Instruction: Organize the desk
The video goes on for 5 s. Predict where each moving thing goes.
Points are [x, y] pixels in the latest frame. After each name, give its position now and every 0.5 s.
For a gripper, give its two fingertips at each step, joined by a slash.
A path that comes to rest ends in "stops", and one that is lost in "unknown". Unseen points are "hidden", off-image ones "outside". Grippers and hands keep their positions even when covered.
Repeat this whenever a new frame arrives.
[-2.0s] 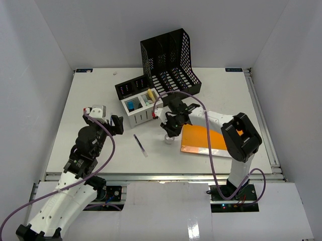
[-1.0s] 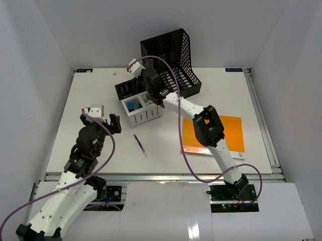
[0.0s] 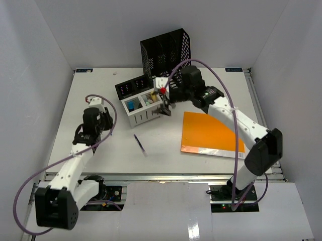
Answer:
blue pen: [111, 125] [111, 125] [111, 125] [112, 125] [111, 124] [115, 97] [121, 81] [130, 86] stops
robot's left gripper: [106, 120]/[112, 119] [105, 116]/[115, 112] [107, 119]/[115, 117] [110, 119]/[113, 118] [108, 120]/[110, 120] [111, 88]/[113, 87] [119, 67]/[120, 67] [122, 77]/[129, 76] [112, 75]/[125, 74] [97, 113]/[113, 112] [102, 128]/[114, 122]
robot's right gripper: [151, 113]/[151, 96] [178, 138]/[176, 124] [177, 137]/[176, 124] [178, 136]/[177, 123] [179, 135]/[178, 123] [179, 136]/[178, 123] [179, 136]/[178, 124] [179, 137]/[178, 125] [165, 148]/[165, 137] [136, 155]/[141, 143] [141, 146]/[142, 144]

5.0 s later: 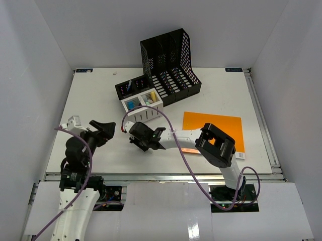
dark pen with clear cap: hidden hidden [141, 149] [140, 148] [137, 139] [124, 96] [121, 83] [124, 85] [127, 88] stops
robot's left gripper: [103, 129]/[114, 122] [122, 146]/[125, 138] [131, 147]/[132, 139] [132, 143]/[133, 142] [127, 131]/[128, 130] [114, 88]/[115, 87] [113, 73]/[115, 73] [115, 81]/[126, 77] [114, 84]/[129, 83] [142, 130]/[151, 129] [160, 142]/[170, 138]
robot's right gripper: [141, 146]/[142, 144] [148, 147]/[149, 146] [142, 149]/[142, 148] [137, 148]/[138, 147] [146, 153]/[143, 141] [174, 137]/[171, 125] [177, 133]/[174, 121] [180, 129]/[181, 117] [188, 162]/[186, 148] [196, 150]/[196, 148] [196, 150]/[196, 149]

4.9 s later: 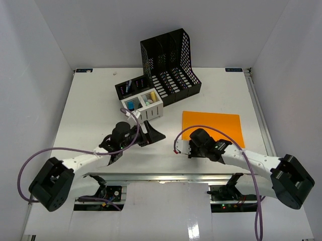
orange folder: [212, 134] [207, 138] [209, 136] [216, 125] [214, 113] [205, 105] [173, 66] [176, 36] [175, 41] [174, 49] [172, 59]
robot's left gripper: [156, 138]/[165, 136] [174, 139]/[184, 134] [185, 135]/[187, 134] [195, 119]/[197, 118] [194, 108]/[195, 107] [185, 101]/[193, 95] [145, 67]/[158, 66] [107, 113]/[124, 112] [94, 132]/[109, 129] stops
robot's right gripper: [195, 150]/[195, 149] [194, 152]/[194, 151] [195, 151]/[195, 149] [194, 146]/[199, 128] [205, 130]/[212, 120] [205, 115]/[207, 114] [193, 84]/[195, 82] [187, 42]/[189, 40] [181, 47]/[183, 46] [184, 54]/[186, 54] [178, 69]/[186, 63]

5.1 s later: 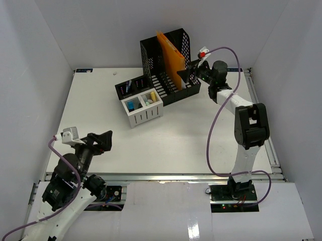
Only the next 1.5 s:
robot's left gripper: [96, 133]/[111, 130] [117, 131]/[133, 133] [123, 126]/[138, 131] [121, 125]/[137, 130]
robot's right gripper: [178, 71]/[188, 63] [200, 83]/[215, 72] [209, 120]/[224, 114] [219, 124]/[235, 123]

